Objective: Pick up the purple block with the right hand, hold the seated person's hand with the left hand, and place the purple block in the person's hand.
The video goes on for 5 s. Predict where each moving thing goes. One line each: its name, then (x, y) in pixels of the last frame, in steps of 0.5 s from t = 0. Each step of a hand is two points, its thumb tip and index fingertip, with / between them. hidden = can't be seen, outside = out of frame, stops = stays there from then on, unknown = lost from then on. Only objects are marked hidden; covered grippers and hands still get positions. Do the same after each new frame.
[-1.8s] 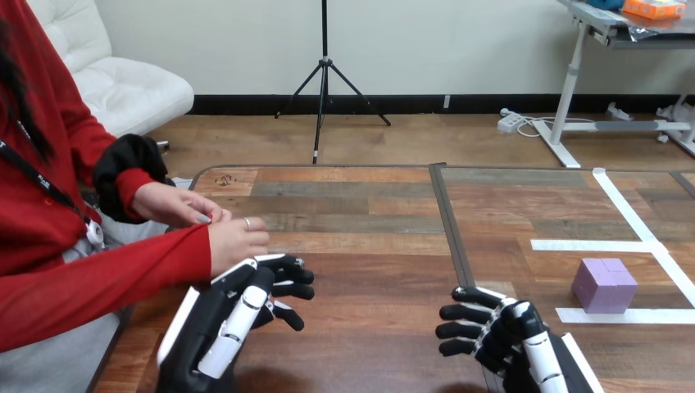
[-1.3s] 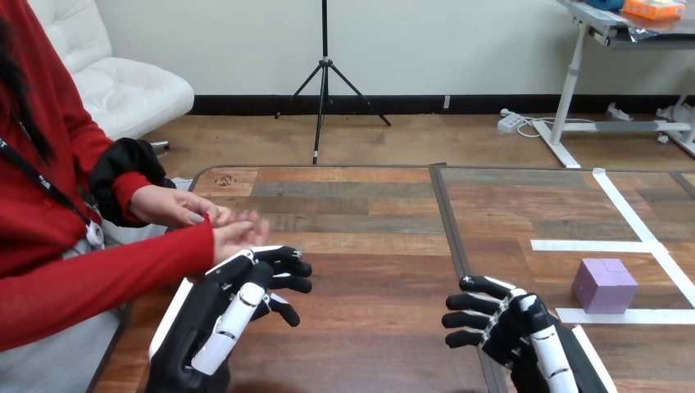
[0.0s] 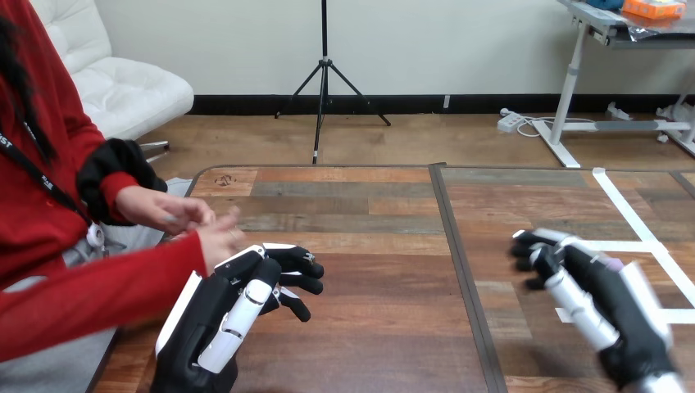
right robot hand: (536, 253)/(514, 238) (545, 245)/(548, 212) (554, 237)/(582, 186) (560, 235)/(611, 169) (560, 258)/(619, 188) (559, 277)/(619, 206) (556, 287)/(610, 220) (554, 295)/(602, 233) (553, 295)/(598, 236) (552, 298)/(593, 241) (556, 303)/(589, 245)
human hand on the left: (182, 226)/(208, 217) (161, 250)/(181, 245) (140, 274)/(153, 274) (123, 293)/(130, 296) outside outside outside outside outside outside outside
human hand on the right: (206, 220)/(237, 213) (234, 246)/(251, 247) (262, 271)/(265, 280) (284, 291)/(276, 307) stops

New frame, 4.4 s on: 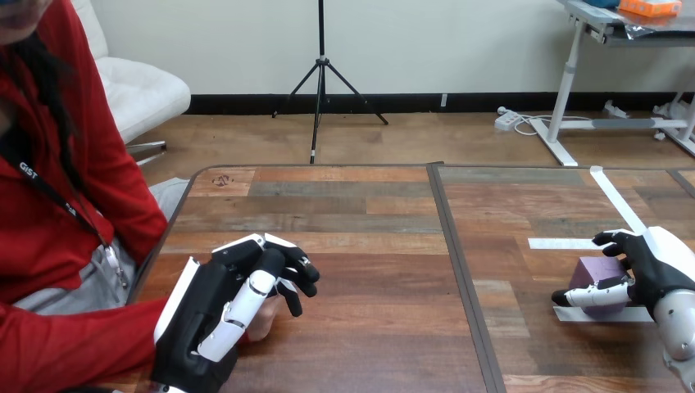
purple block: (604, 286) (602, 286) (599, 286) (597, 286) (594, 288) (592, 289) (590, 289) (589, 289) (585, 281) (576, 259) (566, 238)
left robot hand: (275, 253)/(312, 273) (272, 251)/(308, 270) (269, 249)/(305, 267) (268, 248)/(304, 266) (268, 248)/(304, 266) (268, 248)/(304, 266) (270, 248)/(304, 267) (271, 248)/(303, 267) (295, 268)/(295, 261) (293, 274)/(279, 226) (290, 279)/(263, 191)
right robot hand: (552, 297)/(594, 240) (555, 302)/(589, 244) (559, 307)/(585, 249) (559, 309)/(583, 253) (557, 309)/(582, 255) (555, 309)/(581, 258) (553, 309)/(579, 257) (551, 308)/(578, 256) (547, 300)/(572, 250) (539, 281)/(562, 230) (531, 262)/(552, 210)
human hand on the right: (283, 287)/(276, 304) (282, 286)/(274, 304) (281, 286)/(273, 303) (280, 285)/(273, 303) (280, 285)/(273, 302) (280, 284)/(274, 302) (281, 284)/(274, 302) (282, 283)/(275, 302) (285, 276)/(276, 296) (289, 271)/(280, 292) (294, 267)/(285, 288)

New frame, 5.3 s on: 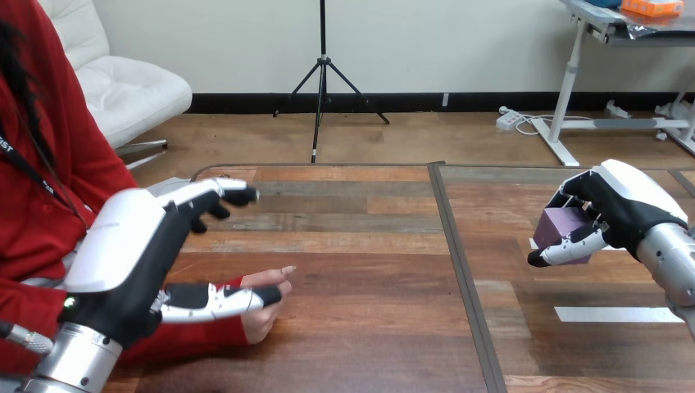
left robot hand: (281, 293)/(258, 195) (271, 327)/(257, 221) (263, 358)/(258, 255) (247, 357)/(246, 255) (231, 356)/(234, 255) (218, 356)/(224, 256) (218, 359)/(226, 261) (219, 361)/(230, 265) (230, 359)/(238, 268) (240, 358)/(247, 271) (239, 347)/(254, 270)
human hand on the right: (294, 268)/(289, 287) (296, 275)/(289, 291) (298, 278)/(290, 294) (298, 278)/(290, 294) (298, 278)/(291, 294) (300, 279)/(292, 296) (313, 286)/(297, 302) (324, 292)/(302, 308) (330, 295)/(309, 309) (336, 299)/(316, 311) (338, 300)/(318, 312)

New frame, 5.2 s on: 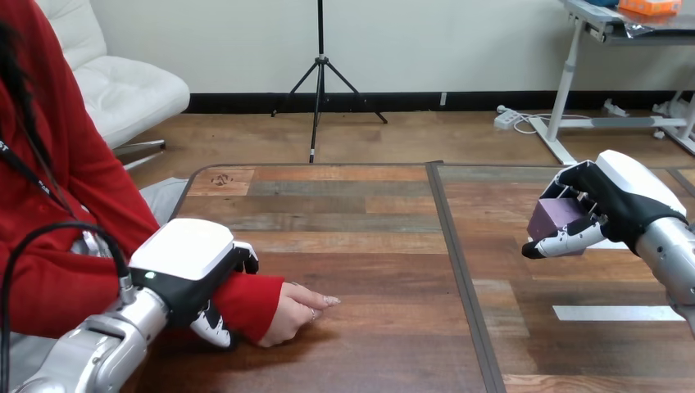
purple block: (557, 227) (557, 226) (557, 223) (558, 223) (558, 223) (559, 221) (559, 213) (547, 202) (527, 196) (508, 193) (488, 193)
left robot hand: (237, 342)/(256, 269) (238, 337)/(254, 269) (239, 333)/(250, 268) (239, 328)/(245, 266) (239, 324)/(240, 264) (239, 325)/(239, 263) (248, 322)/(245, 258) (255, 313)/(250, 247) (263, 305)/(256, 238) (274, 304)/(266, 237) (287, 302)/(277, 236)
right robot hand: (522, 250)/(541, 199) (522, 249)/(541, 198) (521, 246)/(541, 195) (522, 246)/(541, 194) (523, 246)/(542, 194) (525, 244)/(544, 192) (523, 236)/(544, 184) (510, 225)/(533, 173) (490, 218)/(513, 165) (472, 216)/(493, 163) (452, 216)/(472, 162)
human hand on the right: (338, 301)/(318, 312) (339, 299)/(320, 311) (341, 298)/(323, 309) (343, 294)/(325, 305) (344, 290)/(327, 301) (342, 281)/(327, 294) (348, 275)/(336, 290) (352, 261)/(348, 280) (356, 245)/(364, 274) (363, 232)/(388, 277) (371, 219)/(409, 276)

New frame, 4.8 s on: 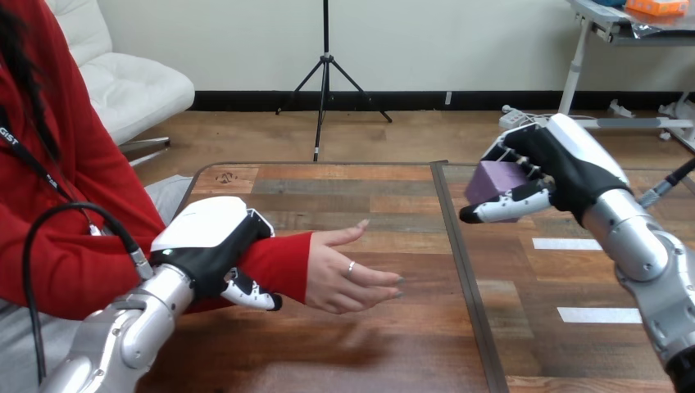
purple block: (496, 192) (476, 193) (454, 198) (432, 203) (428, 212) (425, 220) (423, 225) (421, 227) (417, 222) (415, 219) (417, 213)
left robot hand: (281, 303)/(271, 237) (295, 300)/(285, 235) (311, 288)/(299, 221) (327, 276)/(314, 208) (331, 269)/(318, 204) (332, 266)/(319, 202) (332, 263)/(318, 200) (331, 259)/(318, 196) (332, 256)/(320, 191) (334, 247)/(323, 185) (335, 237)/(327, 175)
right robot hand: (460, 215)/(481, 162) (440, 217)/(459, 163) (419, 223)/(438, 168) (397, 229)/(416, 174) (396, 238)/(411, 180) (393, 247)/(407, 188) (391, 254)/(405, 193) (388, 257)/(403, 194) (387, 252)/(400, 184) (387, 250)/(395, 180) (391, 240)/(396, 172)
human hand on the right: (367, 224)/(402, 279) (378, 213)/(419, 273) (388, 191)/(435, 260) (399, 169)/(452, 248) (414, 179)/(453, 267) (422, 189)/(449, 284) (422, 198)/(439, 293) (420, 200)/(427, 293) (416, 187)/(422, 286) (420, 187)/(423, 287) (422, 180)/(425, 275)

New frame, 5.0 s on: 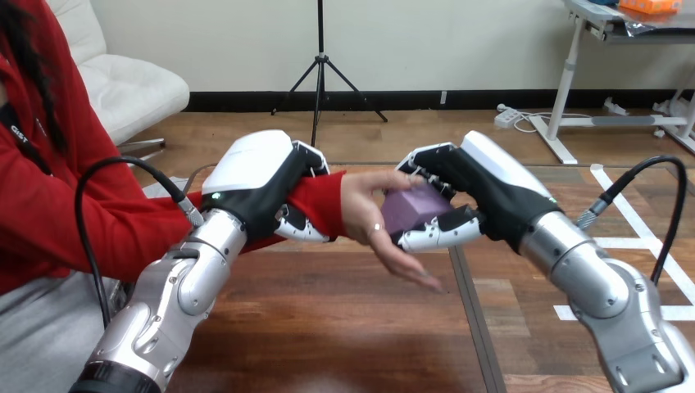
purple block: (417, 213) (418, 193) (427, 177) (437, 162) (446, 150) (451, 144) (454, 148) (457, 150) (450, 161) (434, 167) (398, 217)
left robot hand: (335, 237)/(327, 175) (340, 225)/(330, 160) (347, 215)/(338, 147) (355, 206)/(346, 135) (362, 199)/(353, 123) (364, 196)/(353, 115) (368, 191)/(351, 111) (370, 193)/(349, 110) (368, 212)/(346, 126) (366, 232)/(342, 147) (357, 251)/(334, 175)
right robot hand: (391, 240)/(396, 172) (383, 220)/(397, 163) (392, 186)/(408, 147) (410, 161)/(421, 131) (422, 154)/(431, 124) (427, 148)/(438, 120) (435, 147)/(448, 122) (437, 173)/(451, 142) (451, 189)/(451, 157) (466, 195)/(448, 167) (475, 201)/(441, 180)
human hand on the right: (422, 180)/(425, 275) (421, 160)/(415, 219) (426, 146)/(412, 175) (432, 132)/(419, 145) (434, 123)/(432, 137) (438, 119)/(448, 128) (441, 119)/(471, 116) (444, 119)/(486, 107) (432, 124)/(492, 115) (413, 137)/(464, 125) (380, 193)/(421, 193)

